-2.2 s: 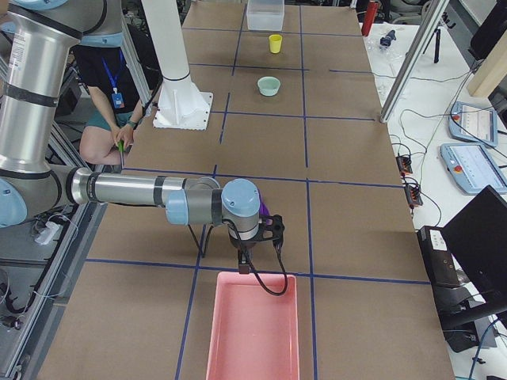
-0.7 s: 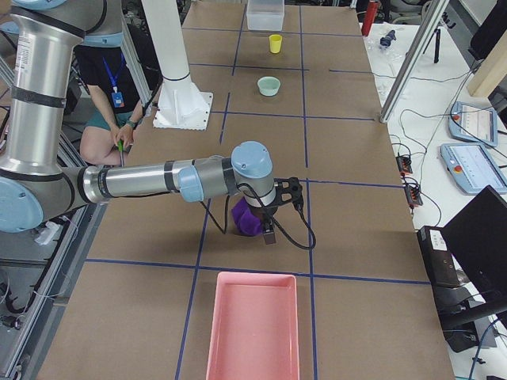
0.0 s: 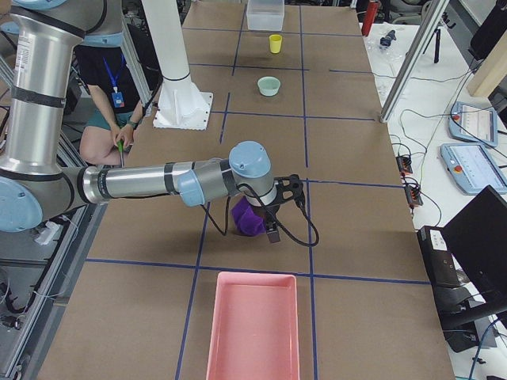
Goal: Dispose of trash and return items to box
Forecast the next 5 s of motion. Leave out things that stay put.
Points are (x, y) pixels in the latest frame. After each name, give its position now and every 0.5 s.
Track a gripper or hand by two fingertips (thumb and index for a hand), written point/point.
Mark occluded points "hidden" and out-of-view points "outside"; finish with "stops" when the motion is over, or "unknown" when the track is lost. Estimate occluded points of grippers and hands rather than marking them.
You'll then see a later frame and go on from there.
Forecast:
yellow cup: (275, 44) (275, 44) (275, 44) (275, 44) (275, 42) (274, 35) (273, 27) (274, 17) (274, 8) (274, 5) (275, 11)
hand on the right: (118, 140)/(124, 148) (118, 140)/(124, 148) (118, 140)/(124, 148) (118, 140)/(124, 148) (118, 140)/(124, 148) (118, 140)/(124, 148) (118, 140)/(124, 148) (118, 140)/(124, 148) (118, 140)/(124, 148) (115, 134)/(119, 142) (108, 122)/(109, 129)
robot's left gripper: (296, 1)/(290, 7) (286, 26)/(286, 30) (279, 37)/(280, 40) (276, 35)/(276, 38) (276, 39)/(276, 41) (276, 40)/(276, 40) (275, 26)/(275, 26) (280, 0)/(280, 1) outside (276, 4)/(275, 4) (275, 9)/(274, 10)

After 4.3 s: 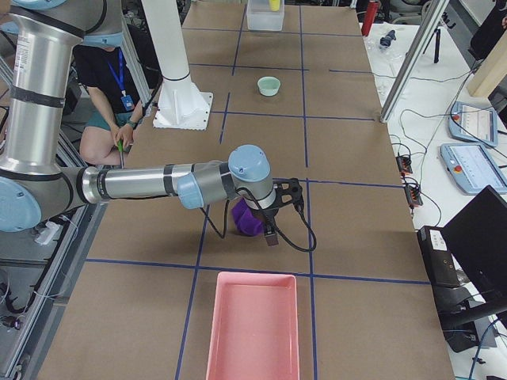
yellow cup: (274, 2) (275, 9) (276, 15) (274, 14) (271, 12) stops
purple cloth: (250, 215) (250, 215) (250, 215) (250, 215) (250, 215) (250, 215) (250, 215) (252, 214) (255, 212) (263, 221) (277, 243)
hand on the left: (120, 139)/(117, 146) (123, 138)/(119, 145) (126, 137)/(121, 144) (125, 137)/(119, 144) (122, 138)/(115, 145) outside outside outside outside (109, 137)/(105, 143) (113, 137)/(109, 144)
hand on the right: (118, 140)/(124, 148) (111, 128)/(113, 135) (104, 116)/(103, 123) (103, 115)/(101, 122) (103, 119)/(101, 126) (109, 126)/(108, 133) (116, 133)/(116, 140) stops
robot's left gripper: outside (275, 8)/(274, 8) (277, 8)/(274, 11) (288, 1)/(281, 7) outside/(292, 2) outside/(295, 1) outside/(296, 0) outside/(296, 0) outside/(296, 0) outside/(297, 2) outside/(298, 5)
robot's right gripper: (270, 215)/(275, 242) (270, 215)/(275, 242) (272, 213)/(278, 240) (278, 198)/(286, 222) (274, 186)/(277, 208) (266, 184)/(271, 201) (259, 183)/(267, 196) (259, 194)/(263, 199) (263, 195)/(264, 195) (273, 199)/(273, 199) (284, 222)/(285, 223)

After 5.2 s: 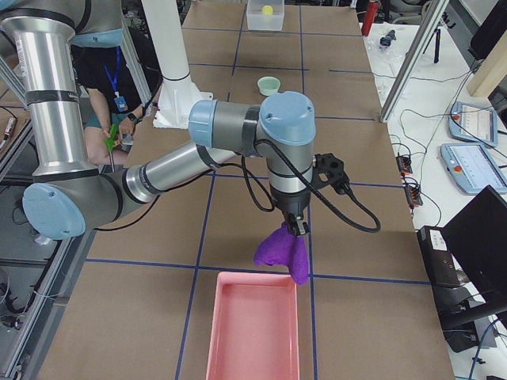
pale green bowl: (269, 86) (269, 86) (269, 86) (269, 86) (269, 86) (269, 86) (269, 86) (269, 85) (273, 69) (278, 41) (283, 16)
purple cloth: (284, 253) (259, 293) (247, 310) (244, 313) stops
robot's left gripper: outside/(298, 5) (304, 1)/(297, 8) (305, 4)/(299, 11) (304, 14)/(300, 20) (288, 39)/(287, 46) (274, 69)/(276, 74) (269, 79)/(271, 83) (267, 82)/(268, 83) (276, 66)/(276, 66) (286, 35)/(286, 35) (286, 10)/(286, 10)
robot's right gripper: (295, 238)/(296, 239) (268, 280)/(268, 281) (254, 281)/(257, 293) (267, 258)/(272, 292) (268, 256)/(273, 289) stops

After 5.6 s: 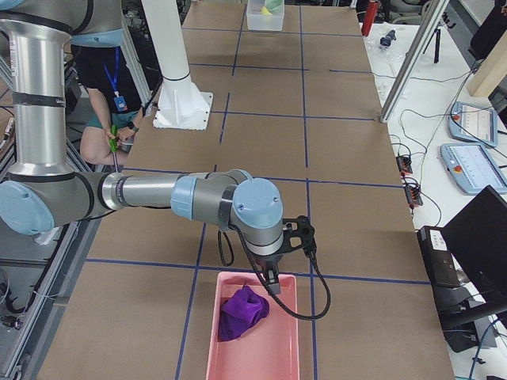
yellow cup: (268, 12) (267, 11) (267, 11) (267, 10) (261, 10) (257, 8) (258, 9) (260, 9) (261, 9) stops
pale green bowl: (274, 4) (273, 9) (271, 13) (270, 18) stops
robot's left gripper: outside outside outside (276, 5)/(274, 7) outside/(275, 8) outside/(281, 0) outside/(275, 6) outside/(272, 5) outside/(275, 2) stops
robot's right gripper: (268, 254)/(275, 287) (269, 254)/(275, 287) (269, 254)/(275, 287) (268, 254)/(275, 288) (271, 251)/(276, 284) (277, 235)/(281, 266) (270, 236)/(273, 265) (264, 239)/(267, 268) stops

